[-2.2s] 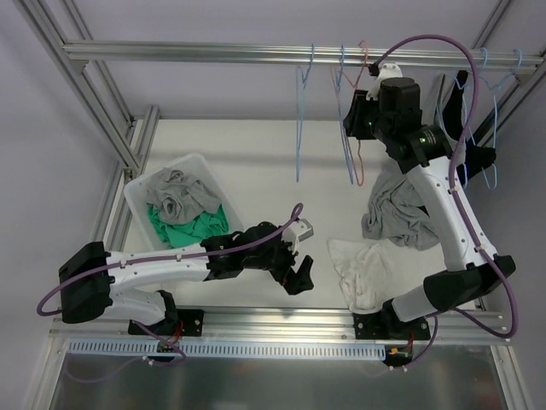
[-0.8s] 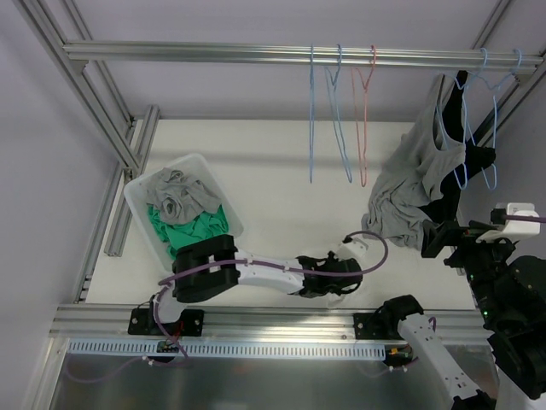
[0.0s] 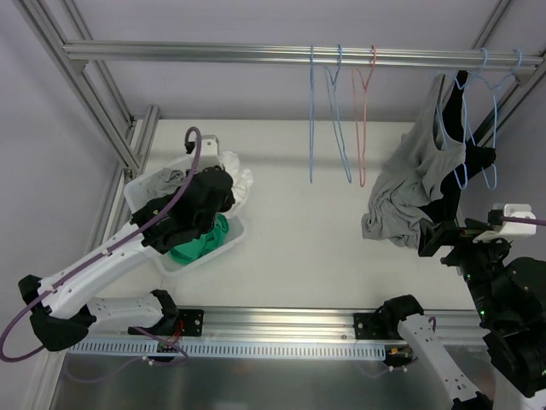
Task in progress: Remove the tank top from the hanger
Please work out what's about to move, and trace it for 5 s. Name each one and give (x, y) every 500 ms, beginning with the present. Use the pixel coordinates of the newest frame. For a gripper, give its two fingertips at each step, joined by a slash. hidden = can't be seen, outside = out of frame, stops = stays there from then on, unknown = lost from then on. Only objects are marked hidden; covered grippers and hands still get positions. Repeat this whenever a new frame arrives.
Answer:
white tank top: (232, 181) (211, 220) (206, 219) stops
grey tank top: (411, 181) (411, 181) (411, 181) (411, 181) (410, 181) (404, 180) (400, 179) (396, 191) (389, 221) (383, 243) (375, 238)
blue wire hanger: (459, 115) (459, 115) (459, 115) (459, 115) (456, 115) (440, 115) (432, 120) (427, 156) (426, 208) (425, 238) (418, 238)
robot's left gripper: (223, 181)/(225, 181) (209, 227)/(210, 227) (197, 215)/(228, 208) (190, 212)/(221, 215) (189, 223)/(220, 229) (189, 223)/(220, 229) (190, 223)/(221, 229) (221, 196)/(248, 207) (354, 148)/(380, 180) (391, 168)/(405, 189) (375, 167)/(375, 168)
robot's right gripper: (423, 218)/(467, 218) (401, 203)/(440, 202) (408, 152)/(450, 153) (441, 114)/(479, 116) (436, 120)/(455, 120) (437, 118)/(437, 118) (436, 112)/(436, 112) (428, 162)/(428, 162) (425, 226)/(425, 226) (425, 239)/(425, 239) (415, 245)/(415, 245)

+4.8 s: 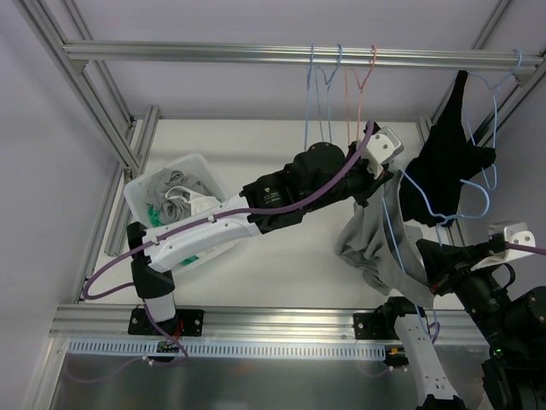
grey tank top: (381, 243) (362, 227) (331, 243) (314, 272) (312, 284) (300, 283) (301, 282) (301, 282) (301, 282) (319, 283) (293, 261)
blue wire hanger: (421, 239) (412, 236) (408, 277) (390, 210) (404, 133) (441, 174) (410, 117) (384, 113) (384, 114) (382, 114) (379, 114)
robot's left gripper: (392, 173)/(393, 174) (341, 149)/(342, 149) (295, 138)/(295, 139) (292, 205)/(293, 206) (283, 249)/(283, 250) (243, 230)/(243, 230) (238, 228)/(265, 242) (243, 241)/(267, 258) (267, 254)/(289, 273) (296, 280)/(315, 302) (290, 262)/(292, 264)
robot's right gripper: (421, 239)/(421, 239) (418, 263)/(418, 263) (415, 298)/(415, 298) (403, 244)/(403, 244) (401, 160)/(401, 160) (438, 191)/(438, 191) (409, 114)/(409, 114) (382, 117)/(382, 117) (375, 148)/(406, 147) (417, 177)/(459, 181) (420, 192)/(463, 195)

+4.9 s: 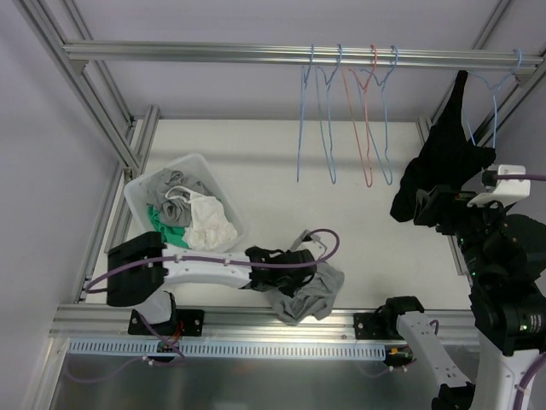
grey tank top: (305, 283) (256, 197) (188, 208) (182, 222) stops
black tank top: (440, 167) (440, 167) (440, 167) (440, 167) (440, 167) (440, 167) (440, 167) (440, 167) (436, 168) (431, 169) (428, 168)
blue wire hanger: (488, 115) (488, 115) (488, 115) (488, 115) (488, 115) (488, 115) (488, 115) (488, 115) (480, 114) (473, 112) (472, 109)
robot's left gripper: (294, 281)/(296, 283) (245, 199)/(248, 199) (172, 191)/(175, 190) (194, 243)/(196, 241) (183, 237)/(210, 223) (176, 203)/(207, 195) (164, 229)/(197, 228) (163, 228)/(195, 229) (166, 228)/(198, 230) stops
robot's right gripper: (421, 189)/(464, 192) (416, 195)/(458, 197) (407, 188)/(448, 189) (394, 182)/(432, 181) (393, 175)/(431, 174) (409, 137)/(450, 136) (464, 132)/(509, 139) (468, 130)/(501, 133) (471, 124)/(477, 124) (468, 118)/(468, 118) (471, 110)/(471, 110)

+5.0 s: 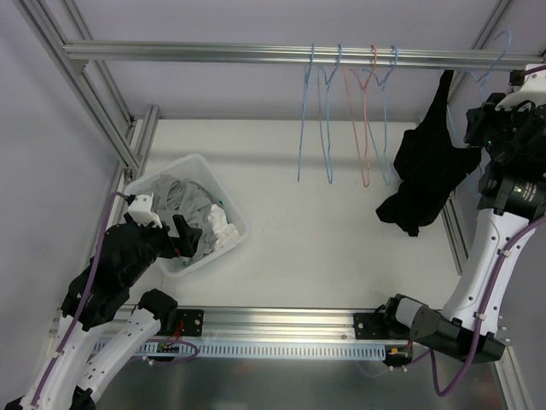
black tank top: (427, 168) (415, 217) (398, 272) (393, 274) (384, 269) (359, 258) (349, 291) (338, 292) stops
blue wire hanger: (472, 109) (457, 184) (461, 247) (454, 248) (430, 242) (413, 234) (446, 133) (491, 182) (448, 135) (427, 106) (412, 114)
robot's left gripper: (169, 226)/(201, 229) (210, 188)/(233, 202) (363, 156)/(378, 197) (410, 186)/(413, 191) (372, 166)/(373, 167) (286, 158)/(287, 158) (322, 257)/(322, 258) (301, 246)/(302, 247) (254, 214)/(283, 230) (235, 232)/(260, 251) (256, 244)/(278, 266)
robot's right gripper: (471, 110)/(471, 110) (457, 180)/(457, 180) (459, 260)/(459, 260) (452, 256)/(452, 256) (432, 245)/(432, 245) (431, 272)/(431, 272) (433, 173)/(433, 173) (507, 191)/(507, 191) (433, 152)/(433, 152) (429, 105)/(429, 105) (406, 119)/(406, 119)

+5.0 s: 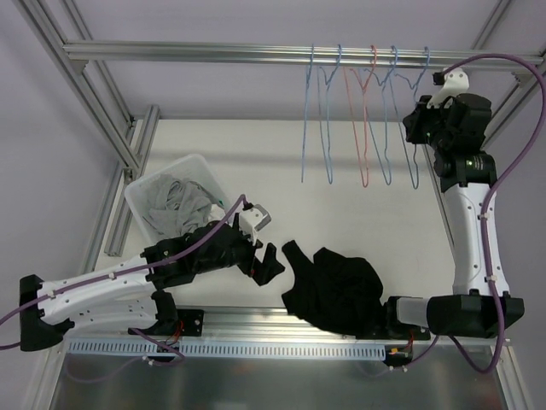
grey tank top: (181, 219) (181, 219) (181, 219) (181, 219) (181, 219) (180, 219) (180, 221) (177, 225) (174, 229) stops
black tank top: (335, 291) (335, 291) (335, 291) (315, 290) (291, 253) (244, 222) (215, 222) (200, 223) stops
robot's left gripper: (264, 245)/(285, 267) (315, 263)/(329, 291) (339, 275)/(354, 303) (333, 285)/(334, 286) (291, 241)/(293, 242) (221, 188)/(223, 189) (195, 210)/(197, 210) (190, 223)/(210, 212) (171, 177)/(205, 164) (111, 202)/(150, 190) (115, 219)/(151, 206)
robot's right gripper: (405, 120)/(406, 120) (422, 159)/(462, 167) (424, 191)/(467, 198) (423, 204)/(467, 206) (419, 204)/(463, 206) (419, 204)/(462, 205) (408, 202)/(448, 201) (400, 203)/(438, 200) (397, 198)/(434, 199) (409, 225)/(450, 225) (410, 237)/(451, 238)

